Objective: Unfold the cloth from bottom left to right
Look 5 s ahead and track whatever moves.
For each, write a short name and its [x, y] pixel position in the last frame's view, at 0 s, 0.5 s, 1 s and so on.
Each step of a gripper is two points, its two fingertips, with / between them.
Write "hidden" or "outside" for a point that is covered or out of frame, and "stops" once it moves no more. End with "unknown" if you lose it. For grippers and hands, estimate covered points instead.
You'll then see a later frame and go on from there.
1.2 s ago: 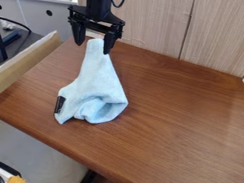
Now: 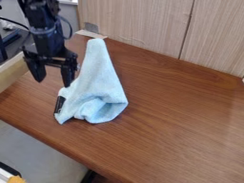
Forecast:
light blue cloth: [94, 90] [94, 90] [94, 90] [92, 89] [89, 88] [90, 87] [107, 91] [111, 88] [120, 91] [123, 93] [125, 93]
black robot gripper: [40, 82]/[67, 87] [37, 103]/[63, 107] [48, 112]/[60, 114] [49, 114]/[55, 115] [43, 101]/[48, 102] [48, 85]/[53, 86] [103, 68]/[109, 69] [137, 89]/[143, 90] [160, 108]/[165, 110] [167, 113]/[177, 118] [160, 99]/[177, 109]

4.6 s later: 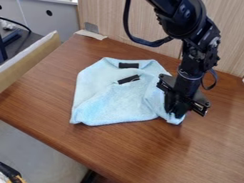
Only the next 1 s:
black robot gripper: [167, 113]/[178, 118] [159, 96]/[177, 107] [150, 79]/[176, 95]

